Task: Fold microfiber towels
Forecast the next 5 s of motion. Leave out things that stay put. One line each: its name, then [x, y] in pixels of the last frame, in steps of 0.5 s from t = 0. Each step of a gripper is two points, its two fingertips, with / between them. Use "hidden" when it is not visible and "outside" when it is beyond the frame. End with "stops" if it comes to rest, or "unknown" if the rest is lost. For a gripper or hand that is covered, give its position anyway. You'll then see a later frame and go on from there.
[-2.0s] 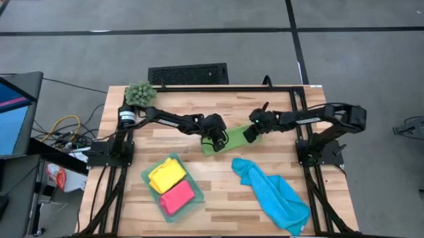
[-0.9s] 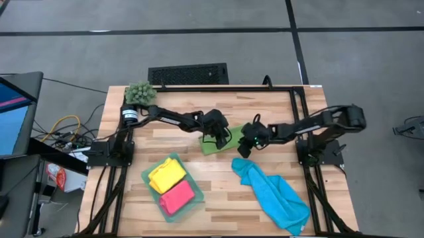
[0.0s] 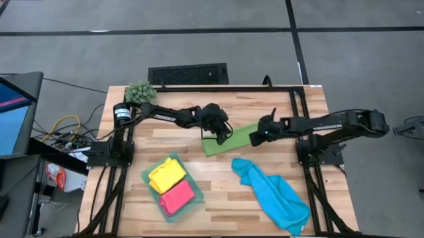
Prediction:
robot's left gripper: [231, 132]/[231, 132] [232, 131]/[232, 131] [230, 131]/[230, 131] [228, 138]/[228, 138] [228, 135]/[228, 135] [234, 130]/[234, 130] [234, 133]/[234, 133] [233, 131]/[233, 131] [227, 127]/[227, 127] [207, 139]/[207, 139] [206, 140]/[206, 140]
robot's right gripper: [254, 137]/[257, 135] [257, 132]/[265, 130] [258, 136]/[264, 133] [259, 136]/[261, 135] [260, 135]/[260, 135] [260, 133]/[261, 133] [260, 133]/[260, 133] [256, 135]/[256, 135] [245, 132]/[246, 132] [245, 132]/[246, 132] [241, 130]/[241, 130]

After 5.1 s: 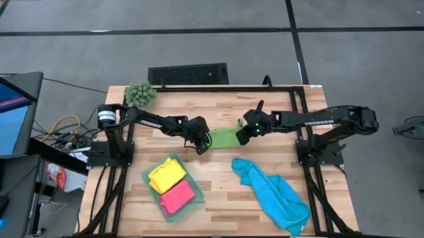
green microfiber towel: [225, 137] [223, 138] [221, 139] [221, 139] [220, 139] [219, 139] stops
robot's left gripper: [206, 141]/[206, 141] [208, 141]/[208, 141] [210, 142]/[210, 142] [210, 142]/[210, 142] [210, 139]/[210, 139] [208, 133]/[208, 133] [203, 133]/[203, 133] [206, 138]/[208, 139] [206, 140]/[211, 142] [208, 141]/[212, 143] [204, 138]/[204, 138]
robot's right gripper: [239, 131]/[240, 131] [226, 137]/[227, 136] [217, 142]/[218, 141] [213, 142]/[215, 139] [210, 138]/[213, 133] [221, 140]/[224, 134] [219, 144]/[223, 138] [227, 136]/[231, 129] stops

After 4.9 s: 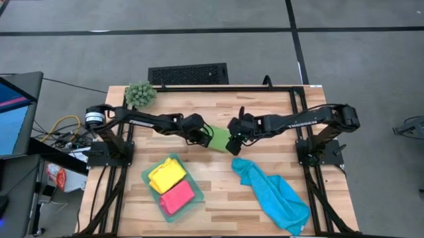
green microfiber towel: [218, 138] [211, 136] [209, 135] stops
robot's left gripper: [207, 140]/[208, 140] [200, 136]/[200, 136] [199, 137]/[199, 137] [196, 128]/[196, 128] [196, 126]/[199, 128] [196, 116]/[202, 119] [195, 120]/[200, 124] [197, 125]/[201, 127] [201, 116]/[201, 116] [199, 111]/[199, 111] [199, 121]/[199, 121]
robot's right gripper: [229, 138]/[233, 132] [219, 142]/[222, 136] [217, 140]/[221, 134] [216, 138]/[219, 133] [213, 130]/[217, 125] [213, 123]/[216, 118] [213, 123]/[216, 116] [215, 124]/[218, 118] [215, 124]/[218, 118] [213, 124]/[215, 116] [210, 128]/[214, 121]

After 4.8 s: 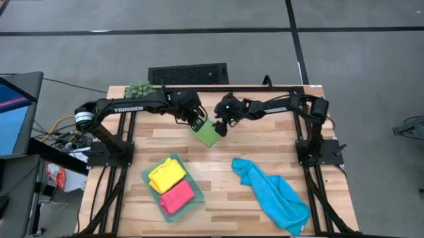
green microfiber towel: [207, 133] [209, 134] [214, 140] [219, 147] [225, 154] [224, 154] [224, 153] [222, 152] [217, 150] [207, 156] [190, 170]
robot's left gripper: [199, 118]/[199, 118] [202, 121]/[202, 121] [199, 125]/[199, 125] [209, 136]/[209, 136] [218, 147]/[218, 147] [217, 146]/[217, 146] [216, 145]/[216, 145] [216, 145]/[217, 145] [210, 140]/[210, 140] [193, 133]/[193, 133] [178, 125]/[178, 125]
robot's right gripper: [212, 125]/[216, 117] [213, 122]/[217, 114] [225, 131]/[228, 123] [236, 137]/[239, 129] [233, 146]/[238, 138] [229, 149]/[234, 140] [225, 147]/[229, 138] [226, 149]/[229, 143] [225, 148]/[225, 148] [207, 145]/[207, 145] [197, 155]/[197, 154]

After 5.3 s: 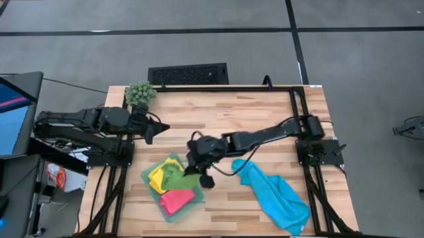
green microfiber towel: [180, 178] [178, 204] [185, 206] [187, 210] [187, 211] [182, 208] [181, 205] [180, 202] [180, 200] [180, 199] [181, 197]
robot's left gripper: [171, 126]/[171, 126] [164, 127]/[164, 127] [164, 126]/[164, 127] [164, 124]/[164, 124] [164, 124]/[164, 124] [163, 121]/[163, 121] stops
robot's right gripper: [184, 173]/[184, 173] [180, 196]/[180, 196] [189, 199]/[189, 199] [189, 204]/[189, 204] [187, 203]/[187, 203] [179, 198]/[179, 198] [177, 199]/[173, 194] [180, 194]/[175, 188] [196, 206]/[194, 204] [192, 193]/[191, 192] [191, 202]/[191, 201]

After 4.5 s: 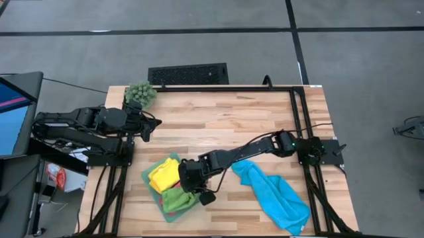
blue microfiber towel: [275, 196] [275, 196] [275, 196] [275, 196] [275, 196] [275, 196] [268, 188] [259, 179] [237, 156] [223, 141] [223, 139]
robot's left gripper: [162, 121]/[162, 121] [162, 121]/[162, 121] [164, 124]/[164, 124] [182, 127]/[185, 130] [224, 151]/[226, 156] [240, 154]/[240, 161] [235, 154]/[235, 160] [230, 151]/[230, 151] [225, 120]/[225, 120] [221, 109]/[221, 109] [218, 103]/[218, 103]
robot's right gripper: [192, 193]/[191, 192] [191, 202]/[191, 201] [188, 192]/[188, 191] [235, 160]/[235, 159] [269, 158]/[271, 154] [272, 159]/[277, 152] [272, 159]/[276, 153] [269, 158]/[273, 152] [253, 140]/[259, 134] [233, 130]/[239, 124] [228, 145]/[233, 139]

